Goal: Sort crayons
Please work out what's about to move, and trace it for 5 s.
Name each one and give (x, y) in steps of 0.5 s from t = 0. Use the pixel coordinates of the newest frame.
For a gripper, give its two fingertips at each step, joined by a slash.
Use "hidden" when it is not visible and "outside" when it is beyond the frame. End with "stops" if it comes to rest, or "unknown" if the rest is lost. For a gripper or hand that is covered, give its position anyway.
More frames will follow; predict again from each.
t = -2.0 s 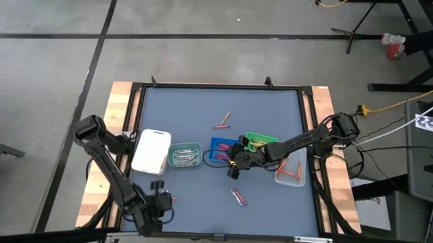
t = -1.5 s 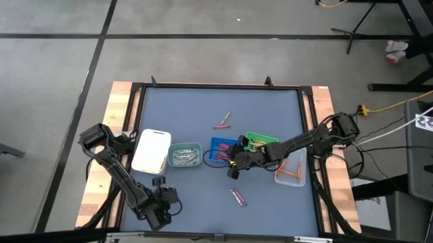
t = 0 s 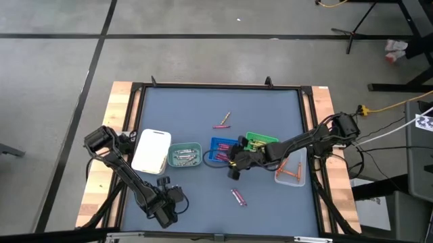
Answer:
orange crayon: hidden hidden hidden (241, 174) (244, 169) (245, 168) (245, 168) (253, 167) (266, 165) (279, 163) hidden
robot's left gripper: (175, 197)/(175, 199) (179, 199)/(179, 199) (203, 197)/(203, 197) (238, 179)/(238, 179) (246, 168)/(246, 168) (246, 167)/(246, 168) (246, 167)/(246, 168) (246, 167)/(246, 168) (245, 166)/(245, 171) (241, 168)/(241, 173) (240, 168)/(240, 174)
robot's right gripper: (222, 160)/(225, 152) (234, 165)/(235, 156) (252, 170)/(251, 161) (250, 176)/(250, 166) (245, 177)/(245, 167) (239, 175)/(239, 165) (239, 172)/(239, 168) (240, 172)/(240, 171) (264, 164)/(264, 162) (286, 157)/(287, 156) (292, 155)/(293, 152)

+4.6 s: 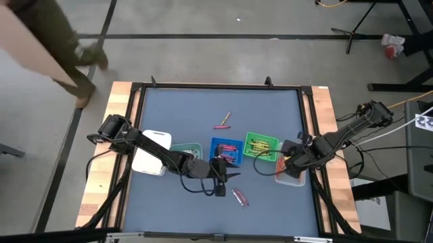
robot's left gripper: (240, 168)/(241, 174) (240, 169)/(240, 174) (240, 169)/(240, 174) (239, 171)/(240, 176) (233, 186)/(233, 191) (230, 193)/(229, 199) stops
robot's right gripper: (288, 157)/(289, 155) (292, 156)/(294, 152) (286, 161)/(288, 154) (254, 181)/(256, 174) (241, 194)/(243, 188) (239, 196)/(241, 189) (239, 196)/(241, 189) (241, 192)/(243, 185) (242, 188)/(243, 187) (241, 188)/(242, 187) (229, 177)/(229, 176)

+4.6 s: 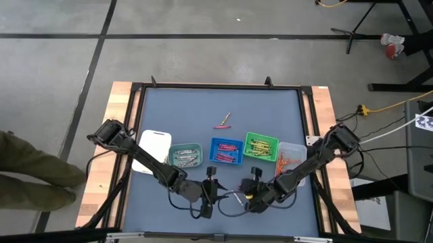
pink crayon: (242, 191) hidden hidden hidden (224, 155) stops
robot's left gripper: (229, 191)/(229, 197) (228, 194)/(227, 199) (227, 196)/(227, 201) (227, 196)/(227, 201) (228, 195)/(227, 200) (234, 187)/(233, 192) (239, 182)/(237, 187) (249, 194)/(247, 199) (240, 196)/(239, 200) (235, 194)/(233, 198) (233, 197)/(233, 197)
robot's right gripper: (240, 188)/(240, 187) (226, 174)/(226, 172) (221, 154)/(221, 152) (221, 150)/(221, 148) (220, 159)/(221, 152) (234, 159)/(234, 151) (254, 168)/(255, 160) (259, 164)/(261, 156) stops

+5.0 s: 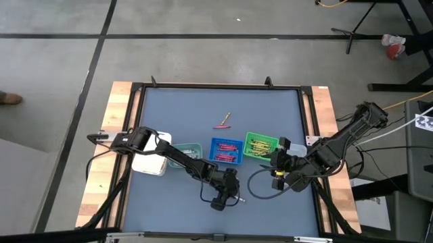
gray crayon: (237, 197) (235, 198) (220, 178) hidden hidden hidden hidden hidden hidden hidden hidden
tan crayon: (225, 119) (225, 119) (225, 119) (225, 119) (225, 119) (225, 119) (225, 119) (224, 118) (225, 117) (229, 113) (240, 114)
robot's left gripper: (233, 197)/(233, 197) (234, 198)/(234, 199) (218, 179)/(218, 179) (191, 156)/(191, 156) (183, 154)/(183, 154) (185, 152)/(186, 155) (187, 150)/(189, 153) stops
robot's right gripper: (260, 165)/(262, 157) (260, 165)/(262, 156) (258, 153)/(260, 145) (253, 127)/(256, 120) (239, 118)/(240, 111) (230, 112)/(231, 105) (228, 116)/(227, 110) (227, 119)/(227, 114) (228, 118)/(228, 113) (229, 118)/(229, 112) (234, 112)/(237, 108)

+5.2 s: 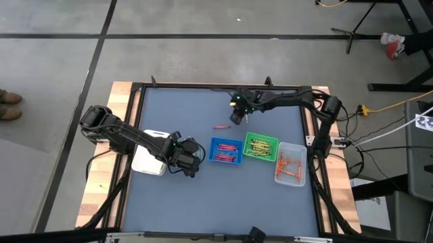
tan crayon: (246, 116) (248, 116) hidden hidden hidden hidden hidden (213, 131) (211, 130) (209, 128) (207, 127)
robot's left gripper: (190, 150)/(192, 153) (190, 150)/(192, 153) (191, 150)/(193, 154) (191, 150)/(193, 154) (191, 151)/(193, 154) (197, 151)/(198, 154) (213, 146)/(215, 150) (210, 137)/(212, 140) (206, 128)/(208, 131) (208, 125)/(211, 128) (210, 122)/(212, 125)
robot's right gripper: (234, 111)/(238, 107) (246, 110)/(250, 106) (246, 115)/(251, 112) (247, 116)/(252, 113) (248, 114)/(248, 113) (234, 116)/(234, 116) (219, 121)/(219, 121) (215, 132)/(215, 131) (212, 129)/(212, 128) (212, 124)/(212, 123) (210, 128)/(210, 127)

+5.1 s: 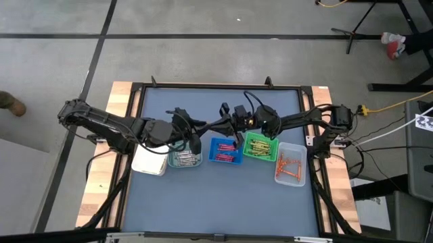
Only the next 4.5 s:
tan crayon: (206, 126) (206, 126) (206, 126) (205, 131) (202, 136) hidden hidden hidden hidden hidden
robot's left gripper: (210, 122)/(212, 125) (210, 123)/(212, 125) (210, 123)/(211, 124) (209, 127)/(209, 127) (198, 142)/(198, 143) (161, 148)/(161, 148) (155, 145)/(156, 146) (154, 144)/(157, 147) (158, 141)/(161, 144) (165, 138)/(168, 141)
robot's right gripper: (210, 127)/(209, 127) (208, 127)/(208, 126) (208, 127)/(208, 127) (206, 135)/(205, 130) (211, 138)/(211, 132) (216, 136)/(217, 130) (216, 136)/(217, 130) (216, 136)/(217, 130) (216, 136)/(217, 130) (216, 130)/(218, 124)

